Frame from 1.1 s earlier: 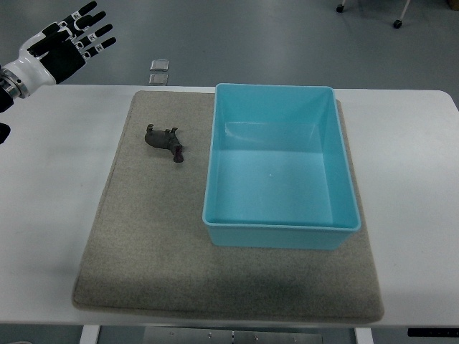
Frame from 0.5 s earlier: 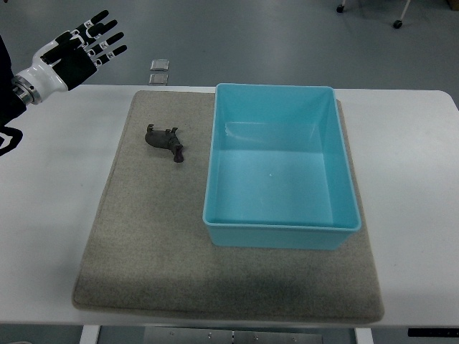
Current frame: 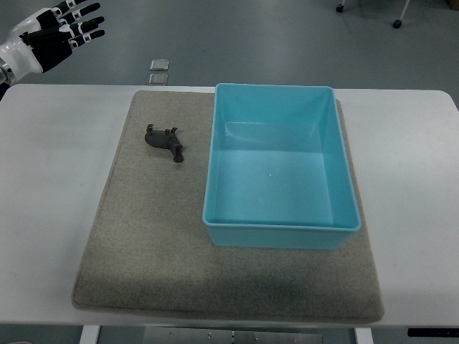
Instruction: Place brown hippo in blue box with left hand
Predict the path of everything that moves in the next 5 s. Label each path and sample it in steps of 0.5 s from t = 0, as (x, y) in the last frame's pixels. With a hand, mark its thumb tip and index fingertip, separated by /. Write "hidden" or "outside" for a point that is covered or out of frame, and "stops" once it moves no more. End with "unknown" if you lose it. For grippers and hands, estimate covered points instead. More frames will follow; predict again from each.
brown toy hippo: (164, 141) (164, 141) (164, 141) (164, 141) (164, 141) (164, 141) (163, 142) (161, 142) (160, 129) (148, 65) (212, 88)
left robot hand: (97, 25)/(86, 0) (115, 76)/(120, 23) (127, 125)/(148, 69) (134, 144)/(161, 97) (145, 148)/(169, 111) (155, 151)/(177, 126) (159, 152)/(178, 134) (158, 149)/(174, 138) (156, 135)/(173, 124) (143, 71)/(161, 60) (207, 94)/(227, 84)

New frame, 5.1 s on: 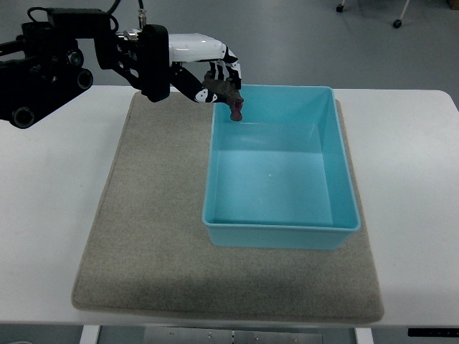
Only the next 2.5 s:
brown toy hippo: (224, 92) (263, 132) (309, 150) stops
left robot hand: (218, 98)/(239, 88) (257, 137)/(278, 126) (264, 124)/(294, 51) (212, 56)/(214, 4) (117, 45)/(143, 16) (107, 14)/(119, 12)

